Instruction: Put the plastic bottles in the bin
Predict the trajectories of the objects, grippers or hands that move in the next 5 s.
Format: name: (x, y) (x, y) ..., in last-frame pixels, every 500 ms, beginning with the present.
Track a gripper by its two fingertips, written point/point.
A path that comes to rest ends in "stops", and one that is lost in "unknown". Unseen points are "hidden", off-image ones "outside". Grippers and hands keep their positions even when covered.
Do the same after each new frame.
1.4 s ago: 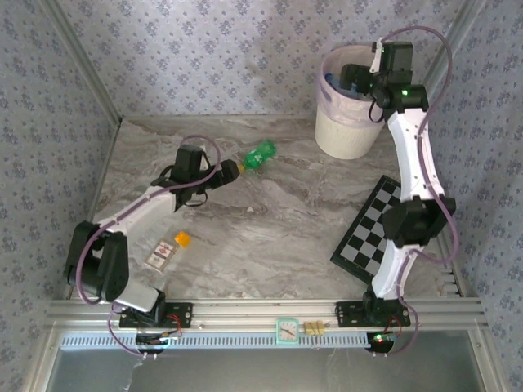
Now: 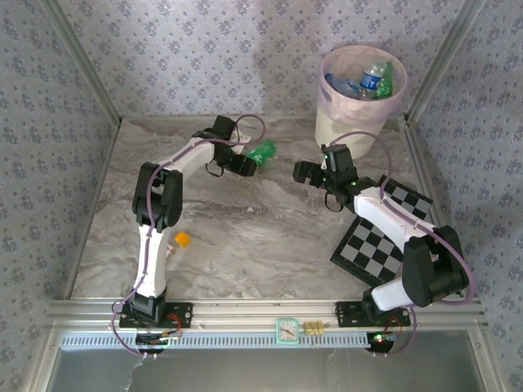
green bottle with yellow cap: (258, 155) (259, 156) (261, 157) (269, 159) (278, 159) (290, 152) (300, 145) (321, 121) (342, 96) (358, 77) (357, 78)
robot's left gripper: (237, 167)/(252, 172) (240, 171)/(249, 175) (245, 175)/(250, 176) (258, 180)/(264, 180) (265, 184)/(270, 185) (266, 184)/(273, 184) (248, 178)/(268, 178) (223, 179)/(246, 174) (215, 181)/(239, 175) (202, 179)/(227, 171) (171, 172)/(197, 160)
robot's right gripper: (299, 169)/(325, 174) (299, 169)/(325, 174) (296, 165)/(321, 173) (279, 162)/(297, 173) (271, 159)/(284, 168) (271, 158)/(280, 165) (294, 142)/(304, 147) (326, 61)/(342, 62) (348, 59)/(364, 62) (345, 69)/(374, 75) (345, 72)/(378, 75)

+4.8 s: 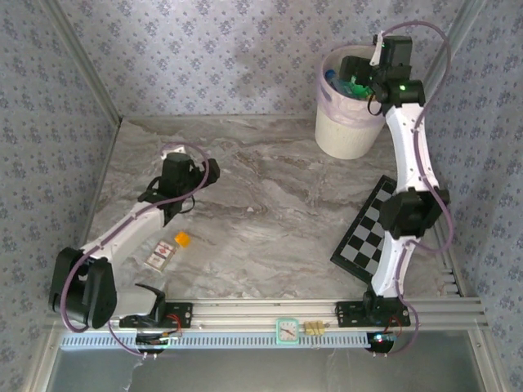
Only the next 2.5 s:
robot's left gripper: (186, 175)/(212, 165) (147, 170)/(174, 157) (140, 179)/(168, 170) (146, 184)/(173, 182) (142, 191)/(167, 187) (141, 190)/(169, 185)
robot's right gripper: (348, 65)/(379, 71) (330, 126)/(361, 127) (335, 180)/(364, 180) (343, 185)/(371, 183) (353, 186)/(381, 188) (353, 184)/(381, 186)

